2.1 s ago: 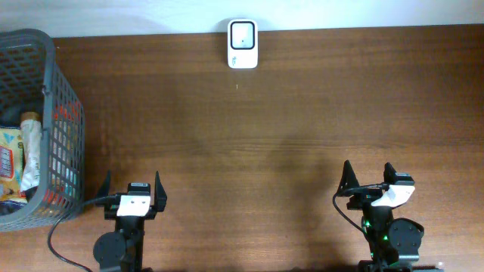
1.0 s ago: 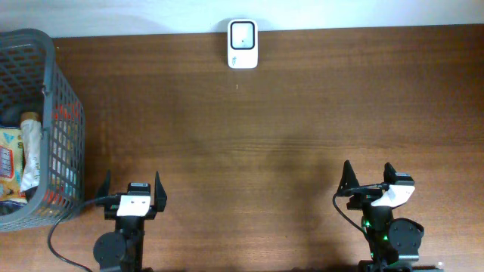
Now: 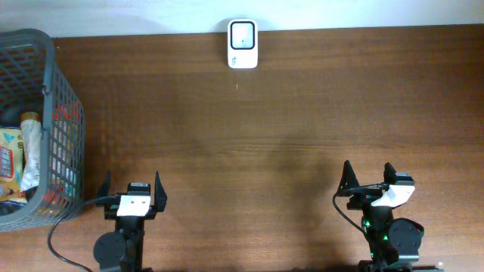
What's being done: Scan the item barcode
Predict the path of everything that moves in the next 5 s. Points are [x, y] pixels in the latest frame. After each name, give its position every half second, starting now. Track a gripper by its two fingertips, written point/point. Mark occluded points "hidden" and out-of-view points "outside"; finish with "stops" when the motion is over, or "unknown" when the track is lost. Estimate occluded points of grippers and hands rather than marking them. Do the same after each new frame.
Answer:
white tube with gold cap: [31, 151] [31, 151] [31, 151] [31, 151] [31, 151] [31, 151] [31, 151] [31, 151] [24, 145] [49, 103] [145, 83]
robot's left gripper: [112, 171]/[155, 173] [112, 171]/[155, 173] [112, 171]/[155, 173] [112, 171]/[155, 173] [110, 167]/[155, 169] [45, 57]/[105, 63] outside/[5, 73] [21, 145]/[47, 133] [35, 151]/[39, 149] outside [185, 91]/[189, 91]

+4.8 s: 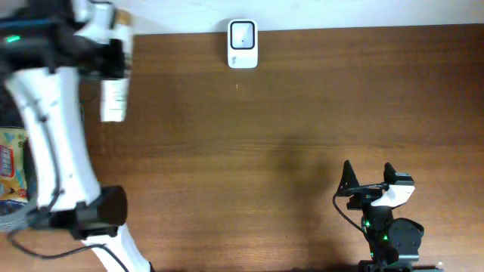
white tube with gold cap: [117, 66] [188, 108] [258, 150] stops
yellow snack bag: [8, 165] [8, 165] [8, 165] [8, 165] [8, 165] hidden hidden [224, 134] [231, 141] stops
robot's left gripper: [117, 64]/[122, 64] [236, 137]/[240, 137] [177, 74]/[213, 71] outside outside/[12, 145] [14, 159]/[14, 159] [51, 56]/[51, 56] [213, 122]/[213, 122] [194, 109]/[227, 105] outside/[5, 91] [29, 152]/[61, 137]

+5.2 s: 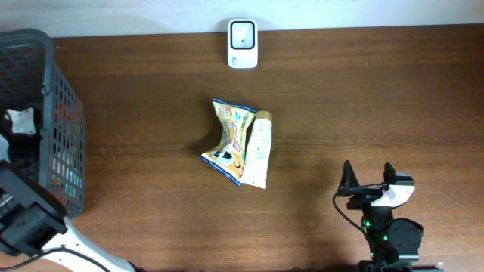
long orange pasta packet: [60, 155] [41, 115] [60, 95] [199, 146] [206, 153] stops
small teal tissue pack: [68, 180] [68, 180] [68, 180] [68, 180] hidden hidden [68, 180] [60, 170] [23, 121] [59, 124] [114, 139]
robot's left gripper: [46, 154]/[75, 142] [50, 138]/[53, 137] [83, 66]/[86, 65] [204, 134]/[210, 133] [29, 55]/[79, 39] [29, 188]/[50, 162] [55, 183]/[72, 164] [72, 179]/[77, 174] outside [127, 94]/[128, 94] [167, 147]/[195, 142]

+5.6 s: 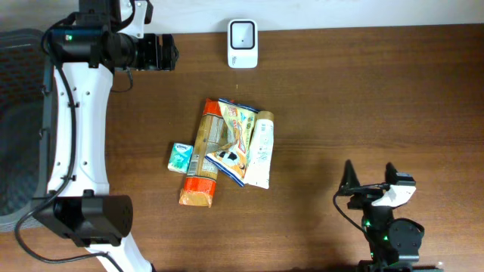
white tube with gold cap: [260, 150] [260, 150] [260, 150] [255, 130] [246, 119] [256, 82] [274, 30] [269, 28] [266, 28] [275, 34] [336, 91]
robot's left gripper: [139, 54]/[177, 53] [121, 44]/[161, 45] stops
robot's right gripper: [349, 161]/[386, 163] [322, 129]/[354, 129] [267, 147]/[277, 150] [259, 146]/[259, 146] [247, 128]/[247, 128] [252, 111]/[253, 111] [272, 19]/[272, 19] [258, 24]/[258, 24] [263, 33]/[263, 33] [261, 44]/[261, 44] [345, 105]/[345, 105]

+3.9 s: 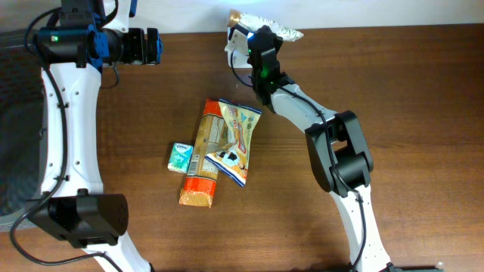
white tube with gold cap: [265, 26] [273, 33] [332, 85] [354, 116] [371, 141] stops
yellow snack bag: [234, 141] [234, 141] [234, 141] [234, 141] [235, 142] [239, 145] [245, 148] [250, 152] [256, 156] stops
robot's right gripper: [265, 29]/[265, 28] [258, 38]/[258, 38] [328, 84]/[328, 84] [369, 137]/[373, 137] [308, 102]/[326, 104] [237, 138]/[242, 137] [219, 146]/[219, 146] [266, 149]/[273, 151] [272, 138]/[283, 140] [295, 143]/[330, 156] [259, 166]/[285, 183]

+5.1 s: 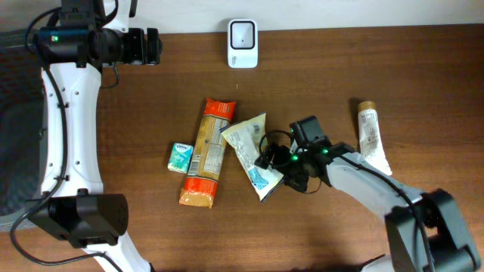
yellow snack bag: [255, 156] [265, 148] [271, 152] [274, 163] [272, 163] [262, 159] [269, 107] [288, 79] [269, 13] [272, 15] [268, 17]
robot's right gripper: [256, 164]/[282, 180] [273, 166]/[273, 166] [289, 176]/[289, 176] [305, 149]/[330, 151] [274, 161]/[290, 166] [273, 153]/[274, 154] [299, 98]/[299, 98] [315, 82]/[315, 82] [280, 12]/[280, 12] [267, 16]/[267, 16] [264, 20]/[264, 20]

